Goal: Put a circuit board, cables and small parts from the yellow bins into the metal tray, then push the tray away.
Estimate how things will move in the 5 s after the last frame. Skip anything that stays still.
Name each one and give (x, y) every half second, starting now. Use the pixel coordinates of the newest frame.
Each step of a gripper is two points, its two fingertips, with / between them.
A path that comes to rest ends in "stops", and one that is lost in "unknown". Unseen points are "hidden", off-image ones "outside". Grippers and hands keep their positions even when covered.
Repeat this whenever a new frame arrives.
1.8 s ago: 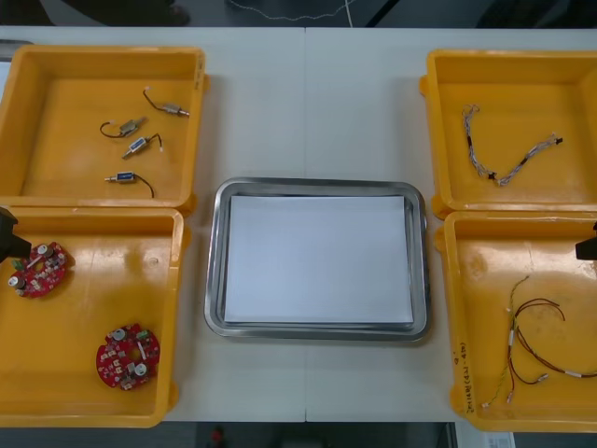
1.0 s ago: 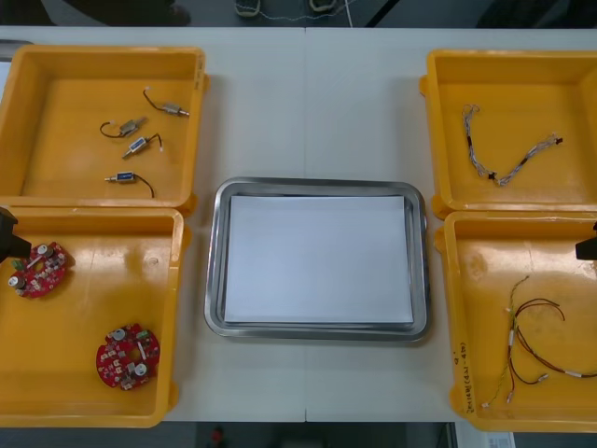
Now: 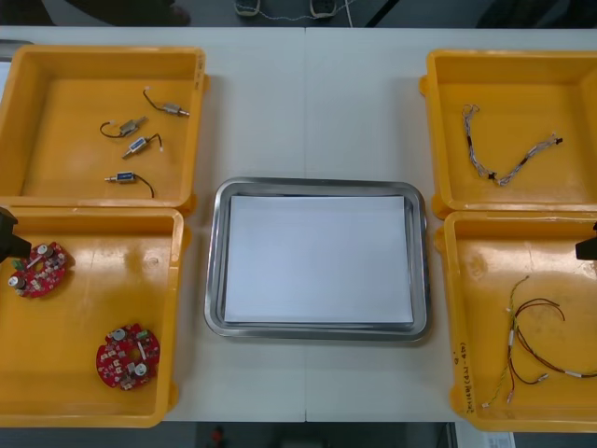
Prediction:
robot's left gripper: (26, 253)/outside (26, 253)/outside (26, 253)/outside (26, 253)/outside (29, 259)/outside (32, 254)/outside (28, 254)/outside (26, 258)/outside (34, 268)/(4, 270) (45, 273)/(16, 275) (34, 274)/(5, 277)
robot's right gripper: (577, 253)/outside (577, 253)/outside (577, 253)/outside (577, 253)/outside (577, 253)/outside (578, 255)/outside (585, 267)/outside outside outside (587, 315)/outside (567, 322)/(579, 356)

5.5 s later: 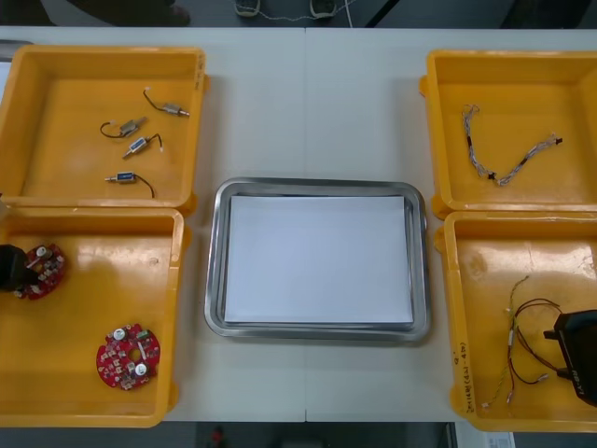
round red circuit board: (37, 272) (39, 274) (41, 276) (32, 275) (25, 270) (62, 259) (142, 244) (222, 250) (258, 270) (263, 281) (264, 287)
red, black and yellow cable: (569, 362) (567, 356) (564, 349) (569, 352) (583, 349) (592, 346) (592, 291) (585, 254) (577, 262) (572, 269) (568, 273)
robot's left gripper: (36, 281)/(7, 283) (24, 282)/(17, 282) (25, 282)/(18, 282) (15, 287)/(7, 287) outside (26, 260)/(18, 257) (118, 240)/(110, 238) (208, 249)/(201, 245) (240, 270)/(232, 268) (247, 280)/(240, 278) (249, 284)/(243, 281)
robot's right gripper: (547, 338)/(558, 371) (546, 344)/(556, 376) (550, 359)/(551, 360) (558, 367)/(559, 368) outside outside outside outside outside outside outside

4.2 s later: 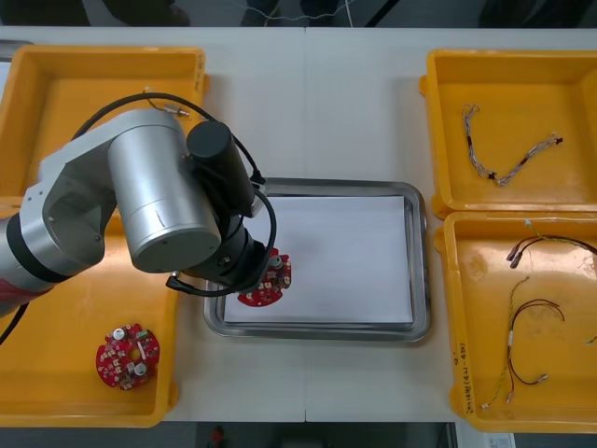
round red circuit board: (262, 278) (264, 284) (265, 289) stops
red, black and yellow cable: (575, 267) (570, 271) (566, 274) (542, 275) (517, 275) (464, 278) (384, 270) (359, 273) (361, 286) (355, 283) (356, 284)
robot's left gripper: (242, 276)/(235, 273) (246, 286)/(240, 283) (248, 287)/(242, 284) (259, 294)/(231, 281) (248, 255)/(216, 247) (203, 208)/(169, 206) (138, 172)/(103, 178) (122, 144)/(90, 155) (114, 135)/(85, 149) (122, 143)/(95, 157) (136, 162)/(110, 175)
robot's right gripper: outside outside outside outside (559, 271)/(559, 270) (481, 273)/(481, 272) (397, 261)/(397, 260) (364, 257)/(364, 256) (360, 272)/(360, 271) (356, 269)/(356, 269) (361, 288)/(358, 257)

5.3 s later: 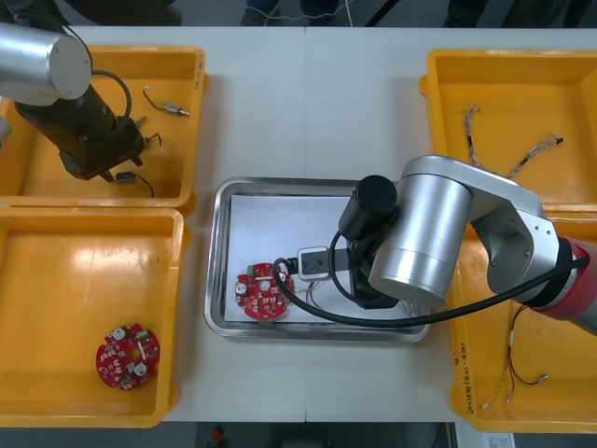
small blue solenoid with wire: (129, 179) (125, 179) (121, 177) (114, 168) (123, 154) (164, 149) (211, 170) (245, 201) (250, 215) (251, 220) (257, 219)
robot's left gripper: (140, 166)/(115, 179) (143, 176)/(118, 188) (135, 178)/(127, 182) (125, 168)/(117, 172) (126, 149)/(116, 152) (165, 141)/(154, 143) (240, 175)/(230, 175) (262, 208)/(253, 208) (267, 217)/(258, 217) (265, 223)/(255, 222) (275, 223)/(246, 222)
robot's right gripper: (361, 287)/(358, 256) (393, 265)/(392, 232) (413, 207)/(421, 172) (462, 150)/(481, 116) (525, 137)/(554, 111) (561, 115)/(595, 100) (577, 115)/outside (552, 114)/(585, 125) (526, 128)/(553, 144) (523, 150)/(547, 167) (502, 164)/(522, 184)

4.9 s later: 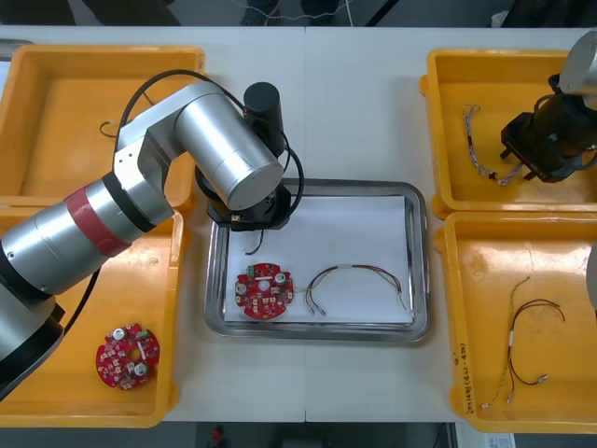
grey twisted cable: (530, 157) (529, 158) (529, 159) (537, 144) (554, 121) (511, 103) (468, 85) (418, 132) (366, 196) (353, 215) (351, 224)
robot's left gripper: (275, 223)/(246, 222) (277, 210)/(247, 211) (235, 171)/(203, 177) (174, 139)/(141, 142) (146, 129)/(115, 131) (137, 122)/(109, 115) (129, 111)/(104, 100) (138, 115)/(113, 106) (151, 131)/(128, 121) stops
robot's right gripper: (504, 160)/(524, 179) (505, 168)/(519, 183) (509, 173)/(510, 173) (520, 160)/(521, 160) (542, 136)/(542, 137) (537, 97)/(537, 97) (487, 90)/(488, 90) (416, 162)/(417, 161) (386, 202)/(386, 201) (366, 214)/(366, 214) (367, 232)/(367, 232)

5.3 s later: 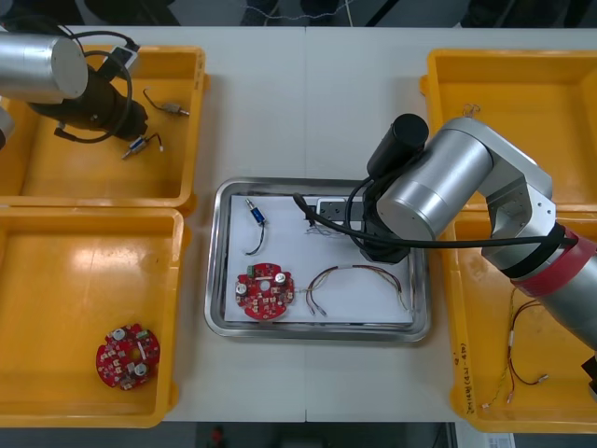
small silver solenoid with wire: hidden hidden hidden hidden (112, 119) (144, 124) (175, 129) hidden hidden hidden hidden
robot's left gripper: (146, 131)/(123, 121) (142, 131)/(122, 123) (137, 128)/(131, 125) (137, 132)/(132, 129) (113, 125)/(107, 121) (117, 119)/(109, 118) (181, 130)/(173, 128) (239, 161)/(231, 160) (272, 193)/(264, 193) (283, 211)/(275, 210) (285, 222)/(278, 221)
robot's right gripper: (370, 236)/(370, 231) (369, 246)/(371, 218) (374, 240)/(375, 210) (414, 223)/(420, 192) (461, 160)/(478, 128) (549, 185)/(578, 157) (586, 212)/outside (579, 250)/outside (566, 286)/outside (566, 291)/outside (566, 290)/outside

